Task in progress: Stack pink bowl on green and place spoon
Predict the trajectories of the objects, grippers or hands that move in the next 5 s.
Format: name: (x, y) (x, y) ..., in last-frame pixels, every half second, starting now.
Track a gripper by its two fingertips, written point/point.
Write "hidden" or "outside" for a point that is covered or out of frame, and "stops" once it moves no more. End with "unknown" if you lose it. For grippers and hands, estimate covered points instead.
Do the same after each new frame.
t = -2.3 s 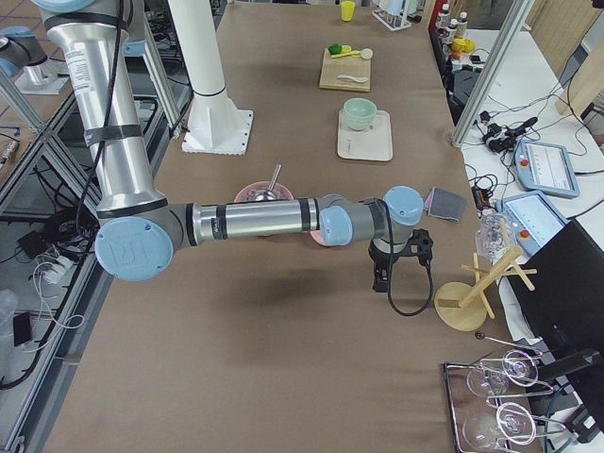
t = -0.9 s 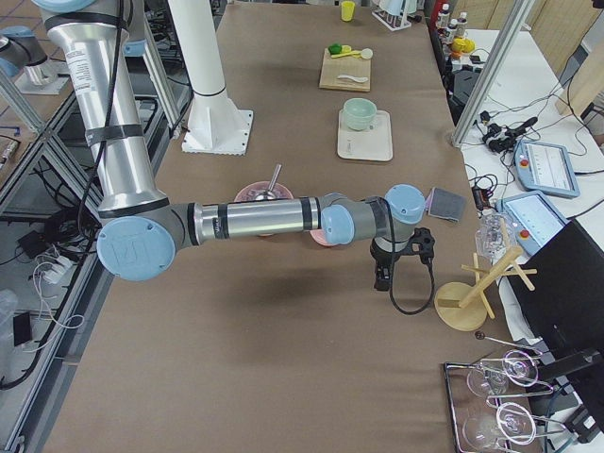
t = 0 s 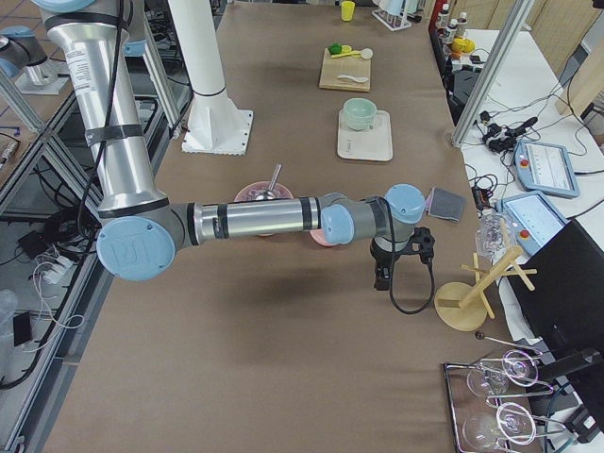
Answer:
robot's left gripper: outside/(336, 7) outside/(336, 6) outside/(336, 6) outside/(336, 6) outside/(337, 6) outside/(342, 4) outside/(354, 4) outside/(356, 4) outside/(355, 7) stops
robot's right gripper: (376, 257)/(378, 286) (375, 257)/(378, 286) (375, 257)/(377, 286) (375, 257)/(377, 287) (374, 258)/(376, 288) (376, 256)/(379, 285) (377, 243)/(382, 271) (367, 228)/(374, 255) (351, 220)/(355, 245) (336, 227)/(339, 252) (331, 239)/(333, 251)

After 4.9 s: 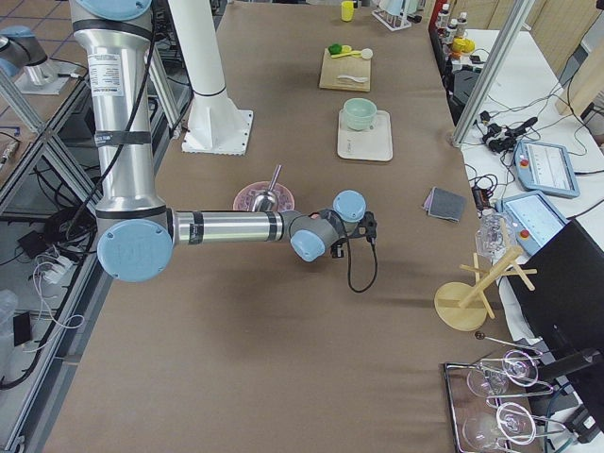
small pink bowl: (327, 229) (329, 224) (333, 218) (342, 210) (351, 201) (356, 195) (360, 189) (363, 183) (366, 171) (365, 140) (360, 110)
white spoon: (353, 78) (353, 78) (353, 78) (353, 78) (353, 78) (353, 78) (353, 78) (353, 78) (355, 75) (361, 63) (366, 55)
robot's left gripper: (359, 2)/(354, 9) (359, 4)/(355, 11) (364, 18)/(361, 24) (366, 41)/(363, 48) (358, 59)/(354, 69) (352, 69)/(348, 77) (349, 74)/(345, 82) (347, 78)/(346, 81) (348, 77)/(347, 79) (354, 61)/(353, 62) (357, 55)/(357, 56)
robot's right gripper: (332, 234)/(334, 254) (330, 246)/(331, 247) (336, 240)/(337, 241) (346, 233)/(346, 235) (352, 226)/(352, 227) (359, 218)/(359, 219) (362, 212)/(362, 213) (363, 209)/(363, 211) (368, 197)/(368, 198) (372, 161)/(372, 162) (362, 122)/(361, 123)

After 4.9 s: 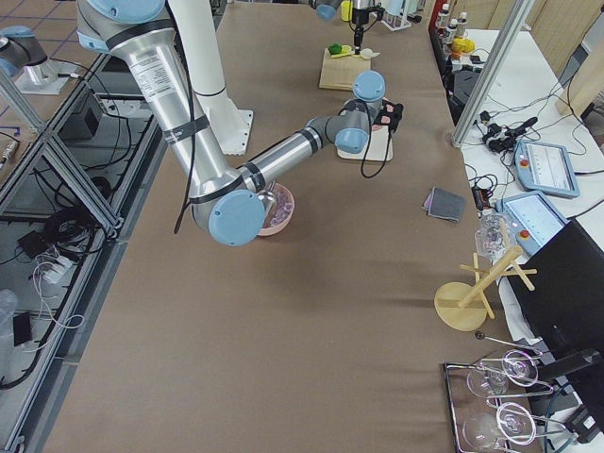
small pink bowl: (361, 111) (360, 106) (360, 101) (360, 97) (360, 100) (360, 104) stops
robot's left gripper: (357, 55)/(356, 56) (357, 55)/(357, 56) (358, 56)/(358, 57) (360, 56)/(359, 57) (360, 56)/(360, 57) (360, 57)/(359, 57) (359, 56)/(359, 57) (357, 56)/(356, 56) (351, 77)/(351, 78) (358, 92)/(358, 93) (359, 93)/(359, 94)
robot's right gripper: (366, 131)/(365, 132) (353, 111)/(353, 112) (353, 109)/(352, 110) (354, 113)/(353, 114) (355, 111)/(354, 112) (356, 110)/(356, 111) (358, 108)/(356, 114) (368, 98)/(361, 117) (377, 98)/(369, 119) (383, 106)/(375, 127) (387, 113)/(379, 134)

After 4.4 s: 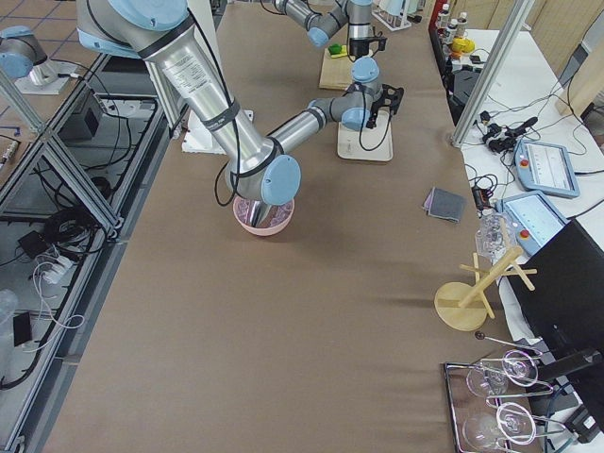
robot's left gripper: (358, 91)/(357, 92) (359, 93)/(359, 94) (359, 92)/(358, 94) (359, 85)/(356, 91) (365, 66)/(363, 71) (385, 20)/(381, 30) (376, 4)/(372, 16) (372, 1)/(369, 12) outside/(359, 8) outside/(350, 9) outside/(346, 5)
robot's right gripper: (382, 105)/(374, 126) (386, 112)/(378, 133) (390, 116)/(382, 137) (397, 121)/(389, 143) (407, 143)/(400, 167) (403, 201)/(402, 227) (394, 249)/(400, 275) (391, 272)/(399, 302) (379, 272)/(382, 304) (368, 280)/(368, 312) (359, 280)/(357, 312)

